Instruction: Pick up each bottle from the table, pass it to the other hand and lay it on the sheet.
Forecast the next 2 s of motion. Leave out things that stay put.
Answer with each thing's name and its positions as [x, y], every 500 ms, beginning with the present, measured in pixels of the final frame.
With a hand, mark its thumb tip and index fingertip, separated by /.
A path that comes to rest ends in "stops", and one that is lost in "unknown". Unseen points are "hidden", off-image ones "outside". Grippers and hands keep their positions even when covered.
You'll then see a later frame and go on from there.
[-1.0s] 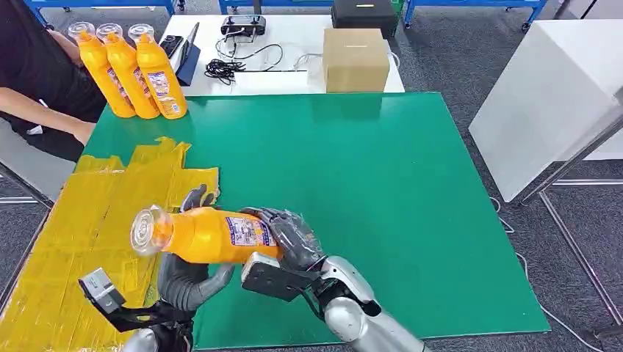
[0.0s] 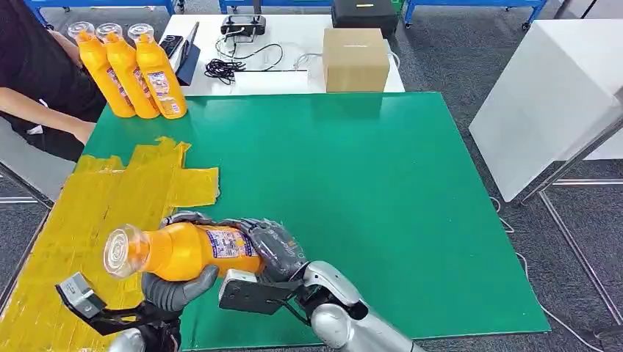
orange juice bottle: [185, 251] [172, 241] [155, 231] [141, 234] [150, 250]
left robot hand: [213, 268]/[167, 221] [202, 255]/[162, 210] [186, 243]/[159, 201] [169, 253]/[176, 210] [175, 265]/[184, 229]
right robot hand: [232, 275]/[217, 224] [232, 279]/[229, 216] [238, 279]/[243, 207] [254, 266]/[244, 204] [255, 264]/[244, 203]

